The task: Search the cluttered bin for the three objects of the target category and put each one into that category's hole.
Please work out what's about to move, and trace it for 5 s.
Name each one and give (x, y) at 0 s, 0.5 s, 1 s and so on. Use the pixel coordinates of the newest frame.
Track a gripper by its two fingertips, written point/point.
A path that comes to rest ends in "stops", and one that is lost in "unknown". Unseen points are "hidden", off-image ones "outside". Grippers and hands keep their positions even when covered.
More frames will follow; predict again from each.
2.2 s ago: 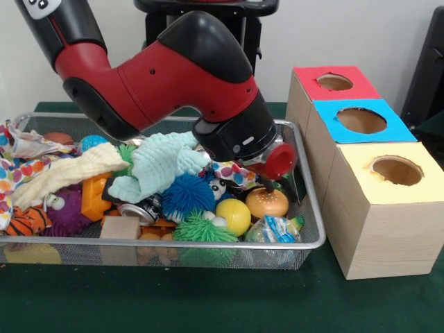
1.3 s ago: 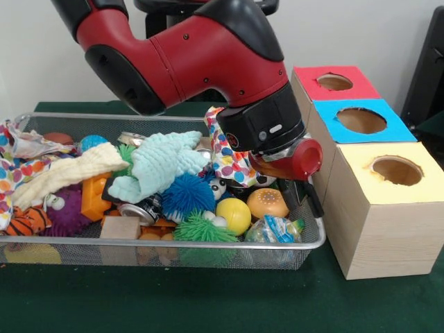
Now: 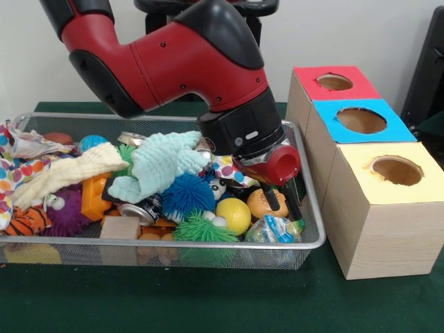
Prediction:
gripper: (284, 208)/(301, 214) (283, 208)/(299, 215) (273, 209)/(288, 216) (271, 206)/(286, 213) (271, 204)/(287, 211) (275, 204)/(290, 211) (280, 205)/(295, 212) (278, 205)/(292, 212) (267, 207)/(279, 215) (263, 209)/(273, 217) (266, 215)/(277, 224)

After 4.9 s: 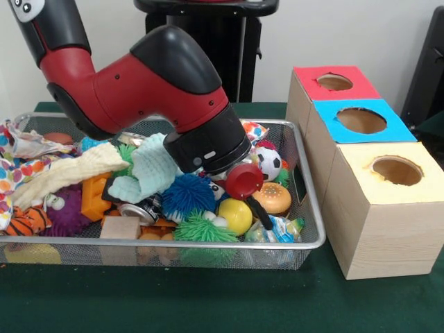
crushed clear plastic bottle: (273, 237) (273, 241) (271, 241) (269, 240) (268, 241) (268, 239) (263, 231) (253, 210) (258, 192) (269, 178) (274, 217)
small soccer ball: (265, 164) (269, 158) stops
gripper: (266, 215)/(277, 224) (274, 215)/(284, 225) (278, 216)/(287, 226) (280, 219)/(286, 225) (282, 221)/(284, 222) (282, 220)/(283, 222) (272, 200)/(272, 200) (264, 179)/(264, 179) (268, 162)/(268, 162) (274, 132)/(274, 132) (277, 102)/(277, 102)

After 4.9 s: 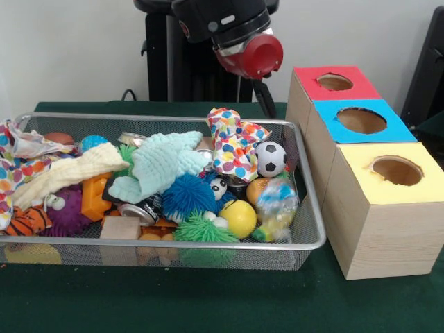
crushed clear plastic bottle: (277, 209) (265, 248) stops
gripper: (276, 108)/(276, 108) (281, 85)/(281, 85) (286, 111)/(286, 111) (278, 122)/(278, 122) (277, 129)/(277, 129) (287, 145)/(287, 145) (291, 174)/(291, 174) (290, 182)/(290, 182) (290, 182)/(290, 182) (290, 182)/(290, 182) (294, 182)/(294, 182)

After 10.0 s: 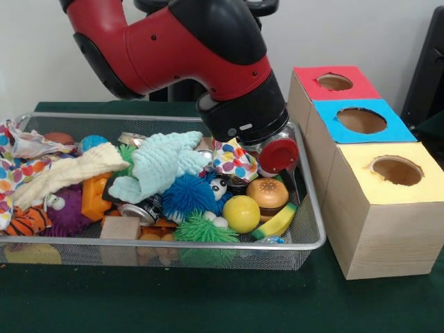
gripper: (294, 185)/(294, 185) (290, 184)/(290, 184) (281, 177)/(291, 191) (281, 178)/(291, 191) (283, 180)/(293, 193) (286, 188)/(295, 202) (288, 199)/(298, 213) (282, 200)/(291, 214) (279, 207)/(279, 207) stops

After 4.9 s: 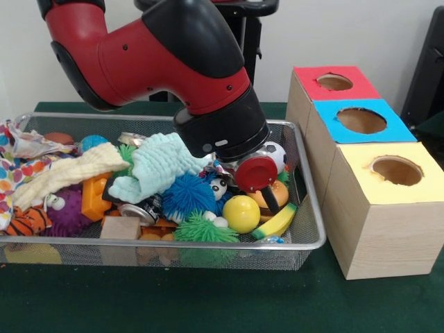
gripper: (279, 207)/(279, 207) (280, 207)/(280, 207) (283, 207)/(283, 207) (284, 207)/(284, 207) (288, 206)/(288, 206) (290, 206)/(290, 206) (290, 206)/(290, 206) (290, 206)/(290, 206) (285, 199)/(295, 214) (286, 199)/(296, 214) (282, 206)/(291, 222)

